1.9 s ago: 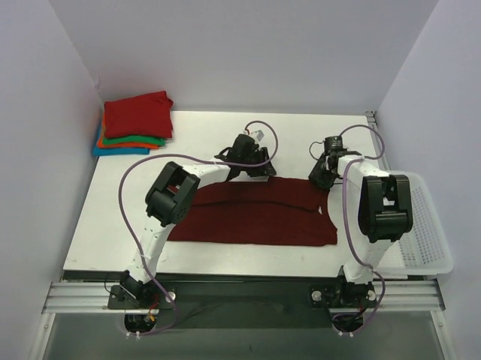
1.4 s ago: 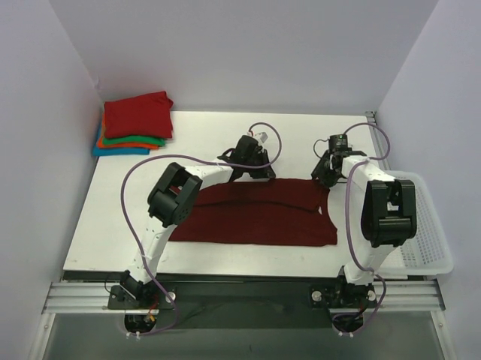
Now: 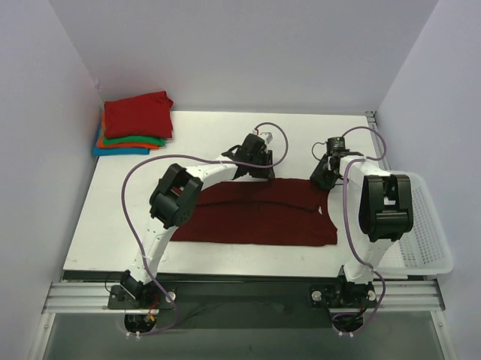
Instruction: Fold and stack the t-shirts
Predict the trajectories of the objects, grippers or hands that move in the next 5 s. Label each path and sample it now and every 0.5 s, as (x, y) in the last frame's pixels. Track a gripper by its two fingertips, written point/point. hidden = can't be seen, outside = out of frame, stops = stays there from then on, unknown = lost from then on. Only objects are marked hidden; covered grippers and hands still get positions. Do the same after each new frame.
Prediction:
robot's left gripper: (268, 175)/(274, 175) (270, 178)/(272, 178) (272, 174)/(272, 174) (273, 177)/(273, 177) (271, 185)/(271, 185) (269, 192)/(269, 192) (270, 199)/(270, 199) (263, 215)/(263, 215) (259, 214)/(263, 214) (250, 201)/(254, 202) (231, 200)/(234, 200)
robot's right gripper: (314, 183)/(318, 186) (313, 183)/(318, 186) (313, 183)/(317, 185) (313, 182)/(318, 185) (312, 181)/(317, 184) (314, 186)/(314, 186) (315, 201)/(315, 201) (309, 216)/(309, 217) (307, 225)/(313, 229) (303, 217)/(310, 221) (283, 223)/(289, 226)

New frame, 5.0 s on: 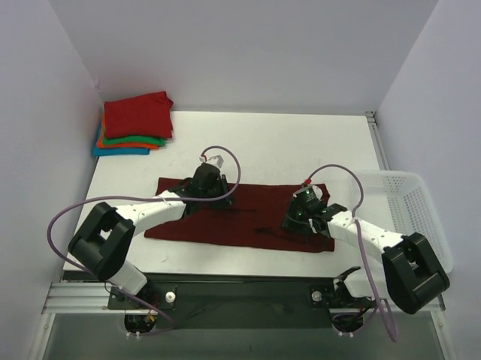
dark maroon t-shirt: (241, 215) (241, 217) (241, 218) (241, 215) (241, 212) (242, 211) (249, 206) (258, 196) (260, 193) (260, 193) (257, 189)
robot's left gripper: (231, 200)/(235, 200) (233, 205)/(237, 204) (219, 216)/(220, 216) (215, 232)/(217, 232) (261, 219)/(263, 219) (250, 213)/(252, 213) (241, 250)/(242, 250) (275, 225)/(276, 225) (263, 206)/(268, 206) (235, 159)/(239, 157) (233, 157)/(236, 155)
robot's right gripper: (282, 225)/(289, 227) (282, 238)/(288, 240) (290, 232)/(297, 235) (295, 218)/(301, 222) (265, 156)/(271, 159) (277, 156)/(285, 158) (274, 181)/(278, 182) (270, 151)/(279, 154) (280, 140)/(292, 145) (253, 204)/(267, 205) (231, 237)/(244, 234)

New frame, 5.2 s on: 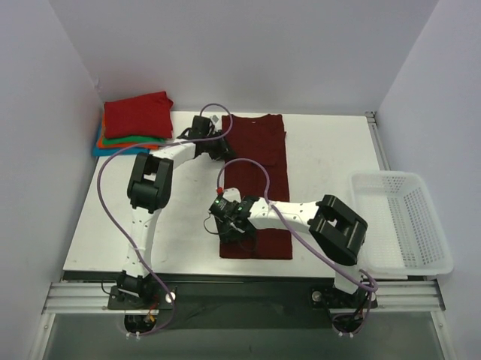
dark maroon t-shirt: (256, 187) (253, 188) (253, 188) (253, 188) (253, 188) (253, 188) (253, 190) (253, 187) (253, 183) (253, 175) (253, 172)
robot's left gripper: (232, 156)/(236, 154) (228, 154)/(231, 152) (227, 139)/(232, 135) (210, 206)/(215, 204) (204, 250)/(212, 249) (210, 253)/(220, 252) (219, 257)/(220, 257) (219, 267)/(219, 267) (234, 217)/(234, 217) (237, 186)/(237, 186) (233, 175)/(233, 175)
robot's right gripper: (226, 239)/(239, 235) (223, 244)/(236, 240) (242, 207)/(256, 208) (281, 241)/(288, 243) (284, 255)/(290, 258) (281, 255)/(285, 257) (284, 257)/(284, 257) (282, 269)/(283, 269) (274, 215)/(275, 215) (275, 188)/(276, 188) (279, 176)/(279, 176)

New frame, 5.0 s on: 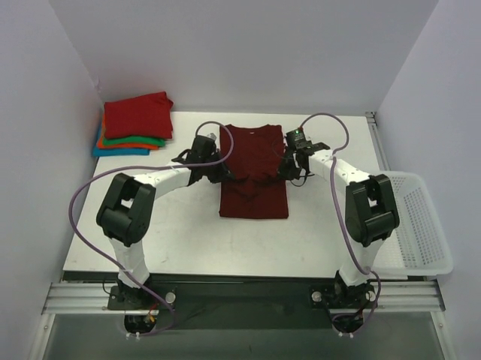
dark maroon t-shirt: (253, 172) (255, 170) (255, 169) (256, 167) (256, 167) (255, 167) (252, 176) (249, 191) (250, 199) stops
robot's left gripper: (233, 175)/(233, 175) (231, 173)/(231, 173) (228, 168)/(228, 168) (215, 171)/(230, 159) (240, 158)/(241, 158) (239, 168)/(239, 168) (233, 175)/(233, 175) (224, 200)/(224, 199) (216, 205)/(216, 205) (214, 197)/(215, 197) (199, 211)/(206, 207)
robot's right gripper: (279, 176)/(279, 176) (284, 175)/(284, 175) (284, 167)/(285, 167) (279, 162)/(292, 168) (270, 163)/(273, 165) (273, 165)/(275, 167) (275, 174)/(276, 176) (272, 195)/(274, 197) (278, 200)/(279, 202) (287, 194)/(288, 196) (298, 211)/(303, 215)

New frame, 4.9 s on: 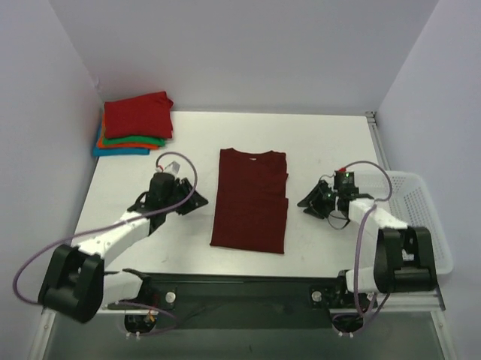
dark maroon t-shirt: (250, 201) (250, 201) (250, 201) (250, 201) (252, 202) (250, 217) (250, 205) (249, 197) (248, 189) (247, 182) (247, 182)
robot's left gripper: (201, 204)/(207, 201) (199, 241)/(210, 238) (205, 242)/(213, 240) (209, 245)/(217, 242) (217, 248)/(217, 248) (213, 260)/(213, 260) (216, 232)/(216, 232) (220, 202)/(220, 202) (214, 159)/(215, 158) (202, 163)/(213, 153) (204, 173)/(217, 164)
robot's right gripper: (299, 205)/(303, 210) (286, 244)/(292, 249) (279, 250)/(285, 254) (278, 249)/(281, 252) (281, 252)/(281, 252) (289, 266)/(289, 266) (290, 232)/(290, 232) (287, 199)/(287, 199) (274, 154)/(276, 154) (269, 151)/(281, 156) (275, 178)/(286, 182)

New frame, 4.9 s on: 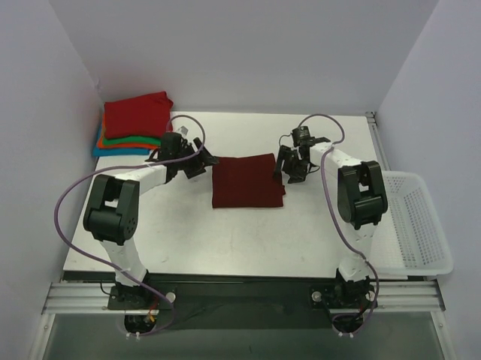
dark maroon t-shirt: (247, 182) (248, 182) (243, 182) (225, 165) (207, 148) (179, 124) (159, 113) (146, 107) (142, 110) (142, 113) (140, 115)
robot's left gripper: (204, 170)/(218, 161) (204, 186)/(217, 178) (213, 181)/(217, 179) (202, 164)/(202, 164) (179, 132)/(179, 132) (158, 105)/(158, 105) (133, 97)/(133, 97) (120, 91)/(120, 91) (110, 96)/(110, 96) (109, 107)/(131, 96) (182, 154)/(207, 149)
robot's right gripper: (274, 176)/(287, 181) (278, 184)/(280, 185) (272, 184)/(273, 184) (261, 182)/(273, 187) (266, 195)/(279, 199) (263, 202)/(275, 205) (264, 211)/(276, 214) (263, 212)/(275, 214) (261, 212)/(273, 214) (262, 206)/(278, 208) (274, 199)/(299, 202)

